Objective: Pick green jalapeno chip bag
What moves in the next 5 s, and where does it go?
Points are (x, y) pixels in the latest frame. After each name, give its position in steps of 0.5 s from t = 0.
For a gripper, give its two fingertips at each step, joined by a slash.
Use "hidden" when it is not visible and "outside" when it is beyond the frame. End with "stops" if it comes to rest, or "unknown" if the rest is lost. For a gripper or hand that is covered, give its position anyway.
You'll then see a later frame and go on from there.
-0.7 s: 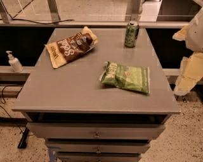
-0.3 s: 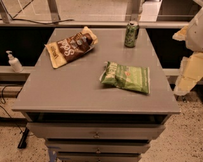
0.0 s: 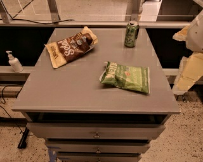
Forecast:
robot gripper with yellow fingers: (176, 92)/(174, 38) (154, 101)/(157, 50) (135, 105)/(141, 58) (121, 106)/(127, 63) (117, 103)/(122, 67) (115, 93)/(119, 70) (116, 88)/(118, 71) (117, 85)/(119, 71) (118, 83)/(119, 72) stops

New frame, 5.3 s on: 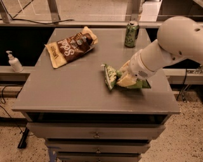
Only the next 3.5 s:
green jalapeno chip bag: (126, 79) (127, 80) (127, 80) (127, 78) (127, 77) (128, 73) (130, 64) (132, 58)
robot gripper with yellow fingers: (117, 84)/(119, 72) (117, 90)/(121, 68) (120, 98)/(125, 57) (119, 91)/(123, 61) (118, 84)/(120, 66) (119, 75)/(120, 65) (122, 63)/(124, 54) (125, 55)/(127, 47)

